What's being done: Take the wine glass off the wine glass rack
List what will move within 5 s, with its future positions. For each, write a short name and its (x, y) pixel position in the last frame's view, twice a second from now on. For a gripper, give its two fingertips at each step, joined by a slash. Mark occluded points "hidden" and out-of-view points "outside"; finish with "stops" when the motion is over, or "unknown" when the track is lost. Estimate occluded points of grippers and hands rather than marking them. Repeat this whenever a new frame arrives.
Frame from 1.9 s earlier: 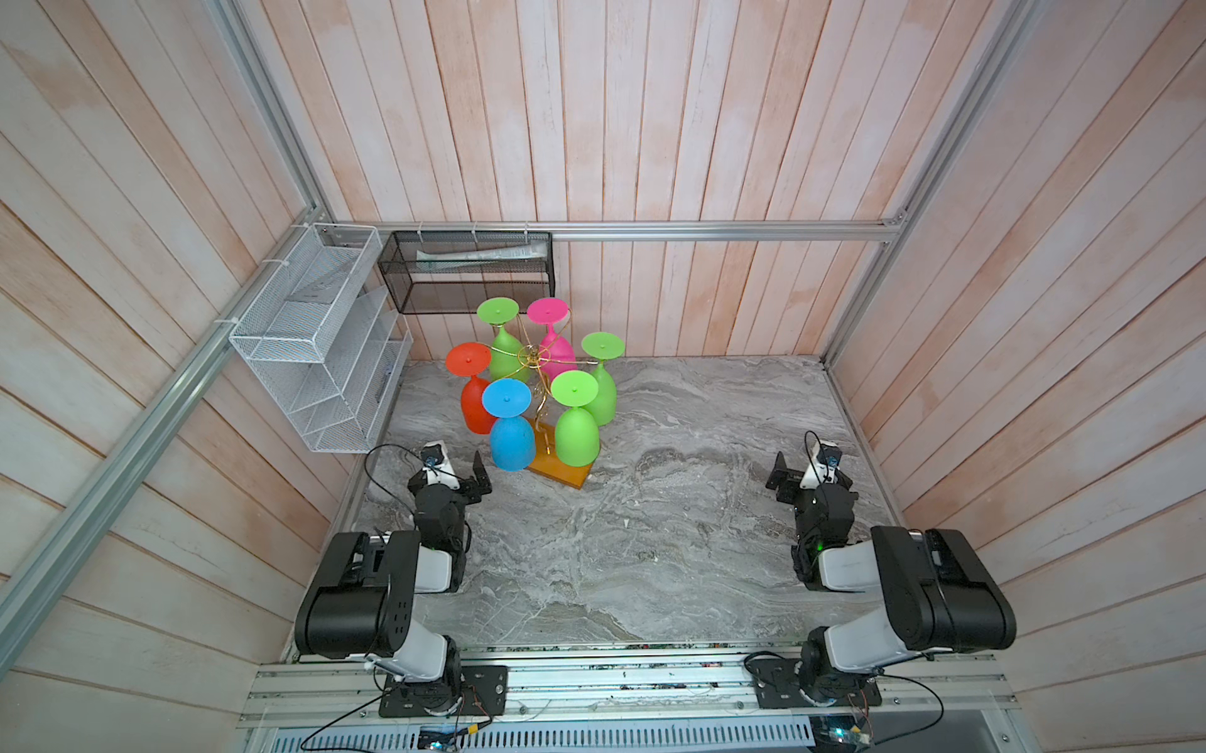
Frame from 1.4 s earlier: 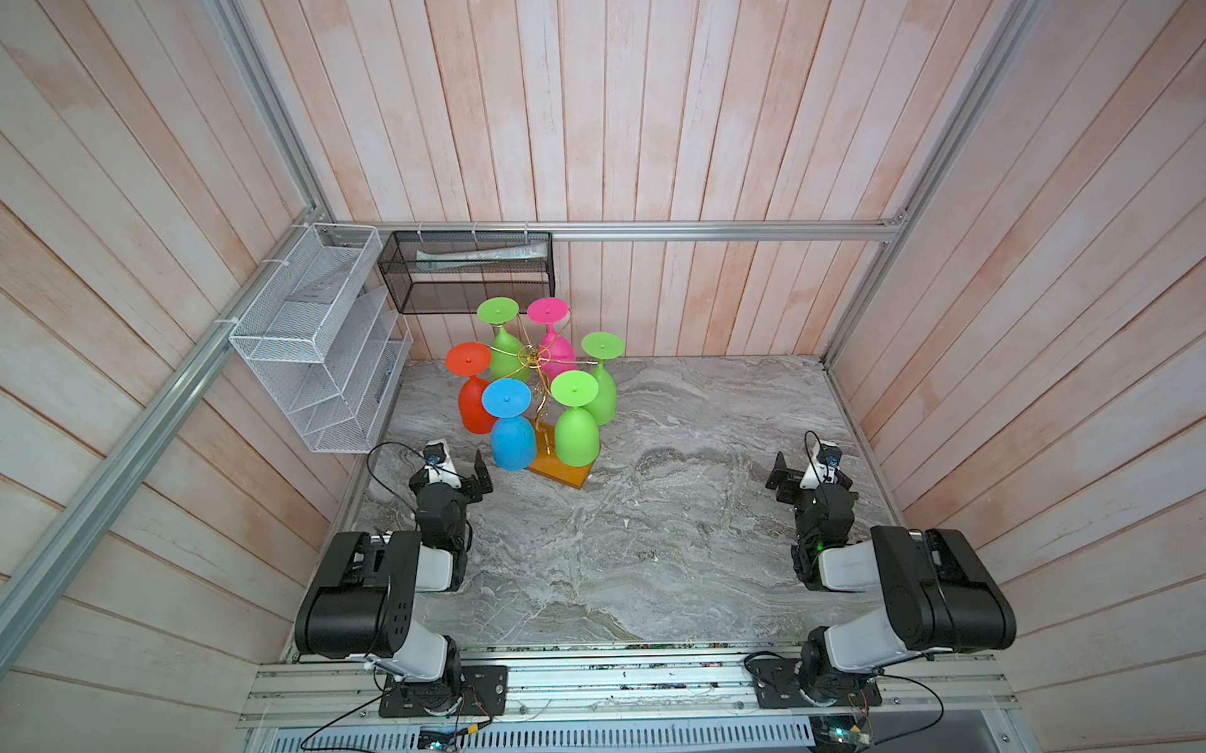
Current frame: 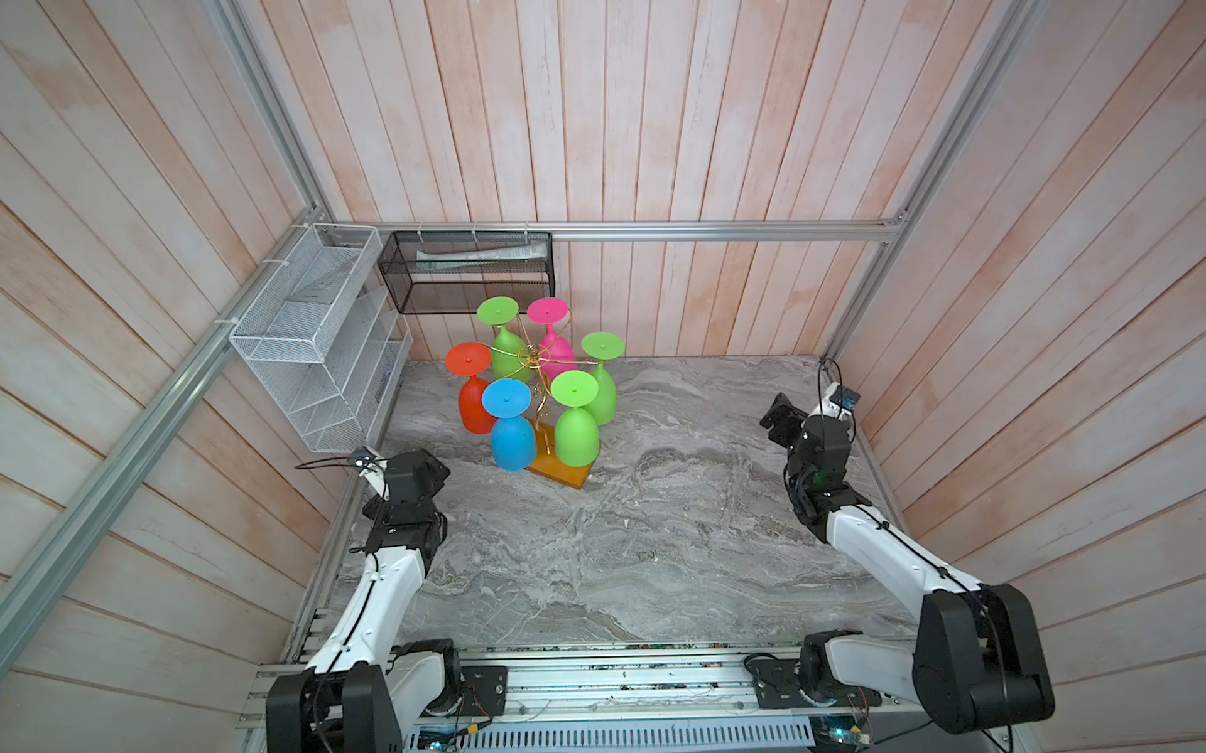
green wine glass: (577, 420) (577, 420) (577, 420) (577, 420) (577, 420) (573, 410) (566, 404) (560, 397) (565, 395) (589, 400) (621, 405)
robot's left gripper: (382, 493)/(420, 456) (402, 492)/(442, 460) (397, 467)/(446, 445) (392, 442)/(443, 426) (410, 434)/(460, 424) (410, 433)/(459, 423) (411, 433)/(460, 423) (412, 434)/(461, 424) (416, 434)/(465, 424) (425, 433)/(472, 425) (423, 419)/(475, 414)
robot's right gripper: (779, 394)/(819, 415) (712, 367)/(738, 381) (655, 367)/(664, 380) (614, 378)/(619, 386) (591, 386)/(594, 391) (585, 391)/(586, 391) (582, 385)/(582, 385) (568, 379)/(569, 379) (578, 365)/(578, 365) (605, 373)/(606, 373) (632, 398)/(632, 399)

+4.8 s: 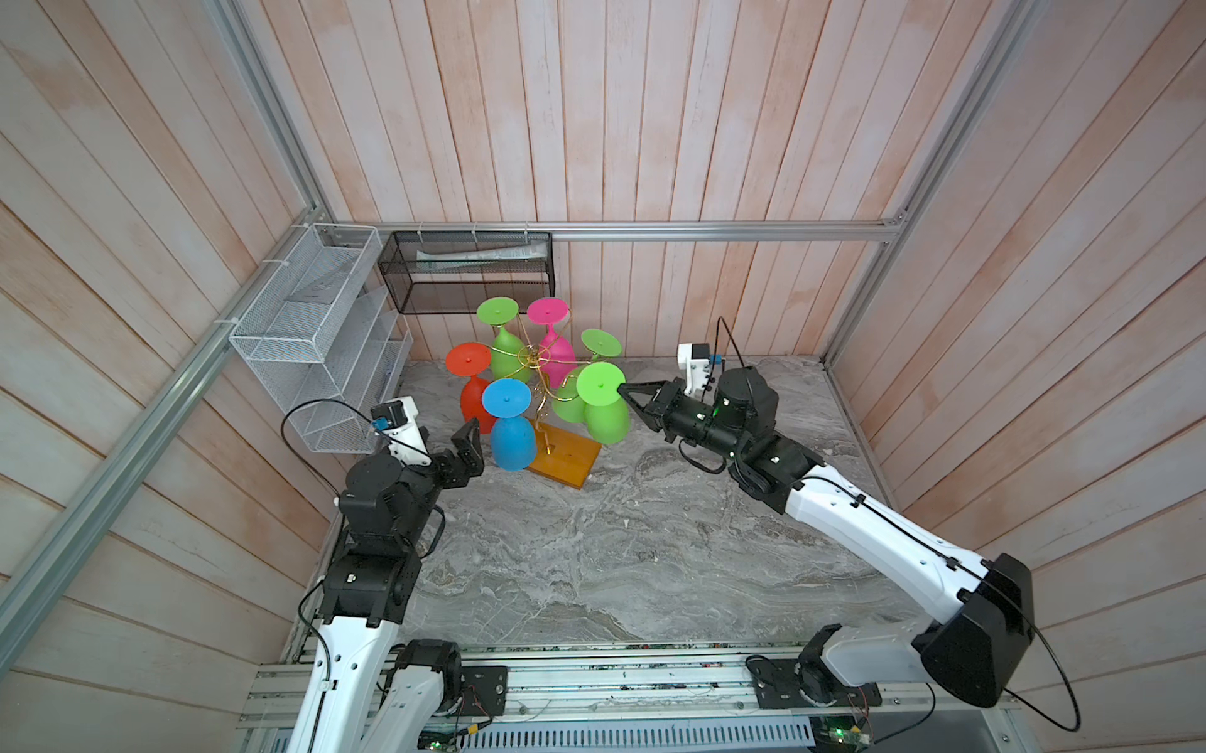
green wine glass: (603, 403) (648, 408) (693, 414) (729, 416) (728, 409) (726, 403) (710, 410) (712, 414) (693, 425) (681, 434) (676, 438)
robot's left gripper: (427, 428)/(476, 421) (456, 405)/(508, 414) (571, 402)/(621, 429) (610, 403)/(656, 403) (644, 426)/(668, 408) (652, 470)/(671, 452) (657, 468)/(665, 459) (658, 459)/(659, 458) (637, 456)/(638, 455) (626, 470)/(626, 470) (620, 471)/(621, 470)
robot's right gripper: (621, 388)/(621, 388) (659, 424)/(659, 425) (707, 436)/(707, 436) (711, 449)/(712, 449) (691, 472)/(692, 471) (691, 466)/(691, 466) (679, 476)/(680, 476) (670, 482)/(681, 471) (706, 471)/(728, 451) (734, 462)/(751, 447) (711, 421)/(729, 412)

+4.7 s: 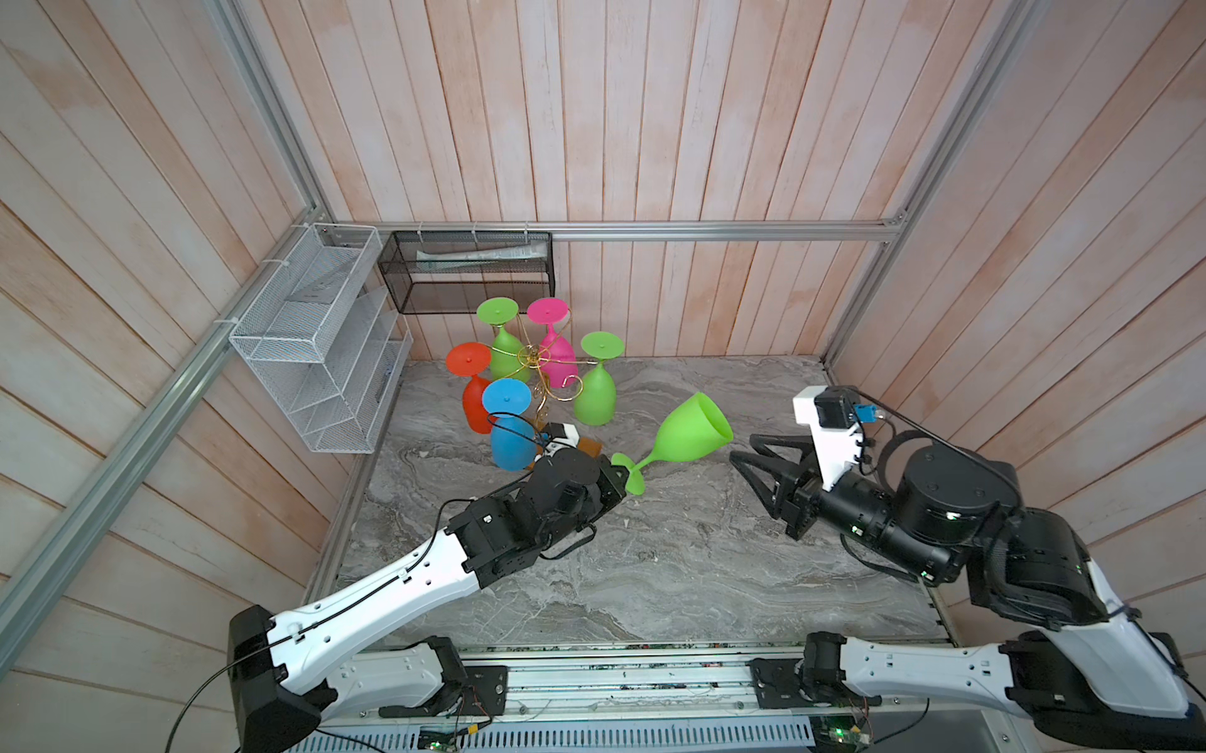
green wine glass: (680, 437) (673, 439) (665, 429) (661, 431) (660, 433) (669, 429) (733, 403) (765, 388) (783, 381) stops
robot's left gripper: (625, 472)/(626, 471) (620, 468)/(620, 468) (615, 461)/(615, 461) (614, 462)/(614, 462) (611, 463)/(612, 462) (599, 468)/(617, 458) (583, 482)/(620, 473) (595, 492)/(638, 506) (609, 490)/(652, 513) (616, 477)/(660, 503) (617, 451)/(666, 477)
robot's right gripper: (730, 454)/(747, 440) (698, 426)/(714, 416) (680, 437)/(692, 425) (687, 423)/(700, 410) (673, 436)/(684, 426) (678, 429)/(679, 428) (739, 384)/(740, 384) (766, 364)/(767, 364) (771, 358)/(772, 359) (763, 364)/(781, 366) (771, 338)/(800, 341)

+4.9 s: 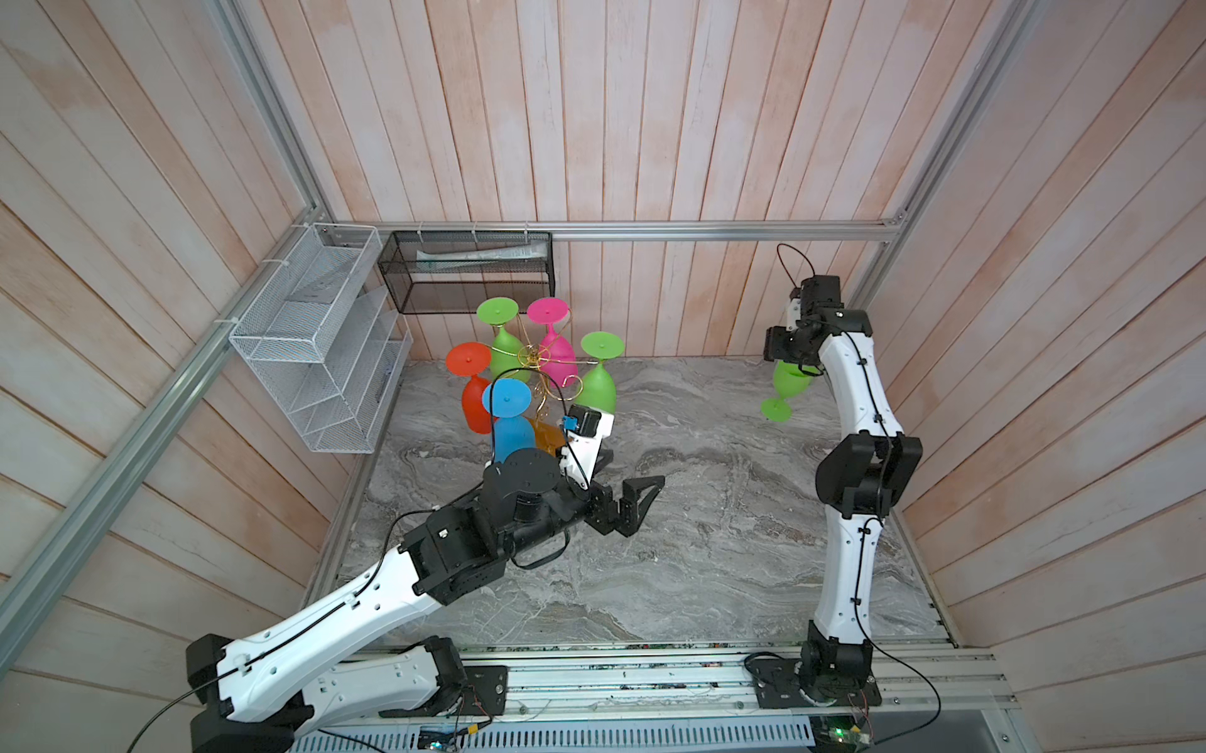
green wine glass: (597, 382) (597, 382) (597, 382) (597, 382) (597, 382) (597, 382) (601, 380) (607, 380) (600, 380) (599, 369) (636, 360)
robot's left gripper: (615, 454)/(663, 481) (627, 426)/(679, 452) (576, 365)/(641, 395) (482, 360)/(549, 376) (476, 363)/(542, 378) (475, 363)/(540, 377) (468, 362)/(534, 375) (469, 363)/(535, 377) (471, 365)/(536, 379) stops
robot's right gripper: (765, 350)/(793, 353) (743, 316)/(771, 320) (683, 312)/(692, 324) (630, 316)/(635, 329) (615, 324)/(619, 334) (610, 329)/(613, 337) (614, 337)/(614, 338) (619, 340)/(619, 341) (609, 343)/(609, 343) (596, 327)/(597, 328) (627, 305)/(627, 305)

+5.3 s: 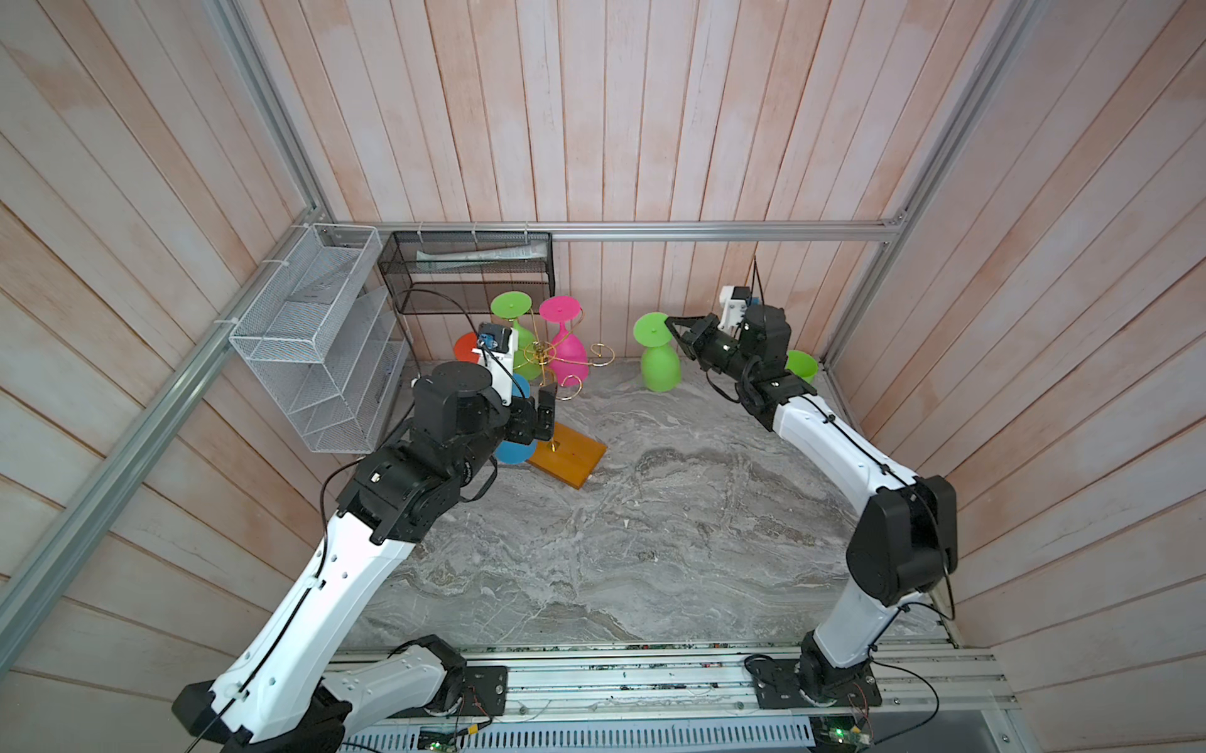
green wine glass: (658, 354) (691, 376) (691, 389) (678, 389) (672, 393) (675, 396) (669, 417) (635, 456) (624, 474) (619, 475) (614, 471)
robot's left gripper: (495, 375)/(556, 387) (563, 397)/(613, 397) (596, 421)/(634, 390) (607, 451)/(630, 421) (609, 455)/(622, 435) (624, 444)/(624, 442) (610, 449)/(611, 448) (577, 485)/(578, 484) (568, 497)/(569, 496) stops
robot's right gripper: (667, 321)/(667, 321) (687, 379)/(687, 379) (665, 434)/(665, 433) (643, 456)/(643, 455) (633, 460)/(633, 459) (630, 463)/(630, 462) (638, 485)/(661, 453) (666, 463)/(688, 432) (651, 465)/(666, 445) (638, 471)/(650, 453) (630, 472)/(631, 471)

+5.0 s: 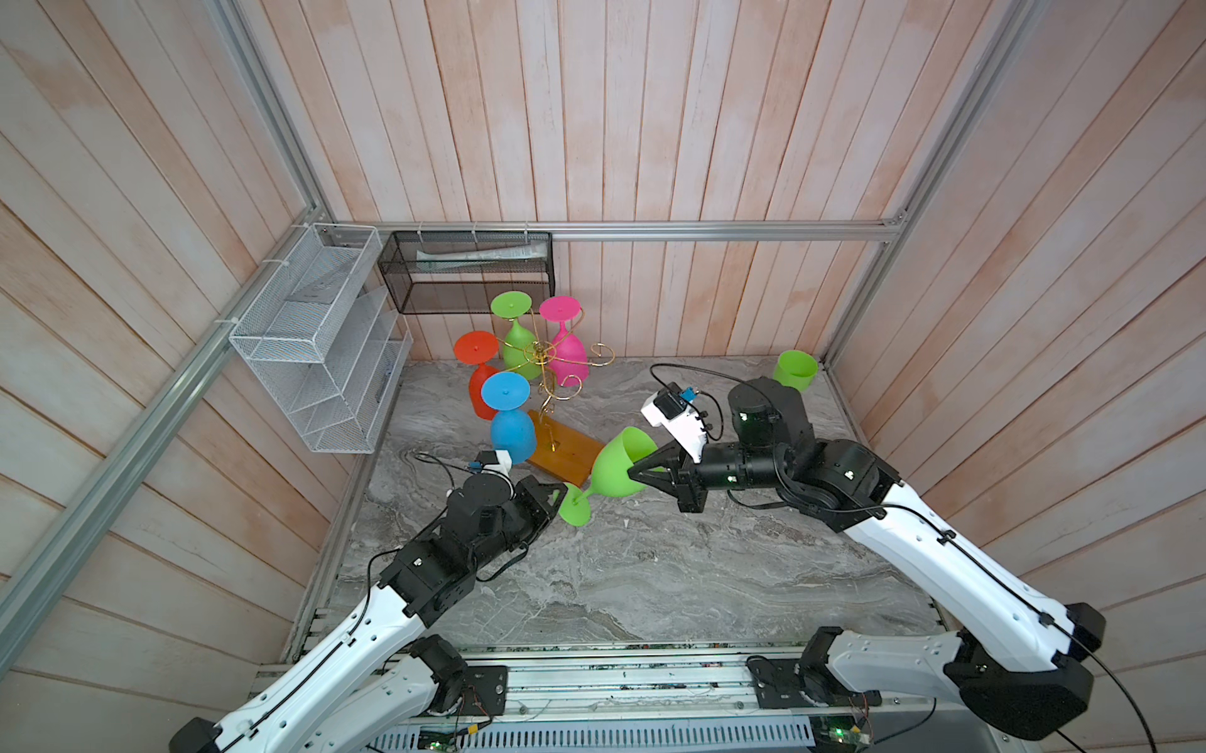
green wine glass: (614, 471) (672, 439) (733, 401) (738, 387) stops
robot's left gripper: (565, 488)/(565, 488) (549, 500)/(573, 474) (545, 489)/(581, 478) (551, 479)/(589, 472) (548, 476)/(587, 468) (516, 477)/(561, 467) (490, 483)/(533, 467) (514, 447)/(529, 426) (516, 430)/(520, 413) (509, 422)/(513, 407) (497, 409)/(499, 398)
robot's right gripper: (630, 472)/(631, 471) (687, 426)/(688, 426) (736, 388)/(736, 388) (730, 363)/(730, 363) (723, 367)/(727, 367) (706, 355)/(729, 353) (673, 335)/(701, 328) (659, 383)/(684, 373) stops

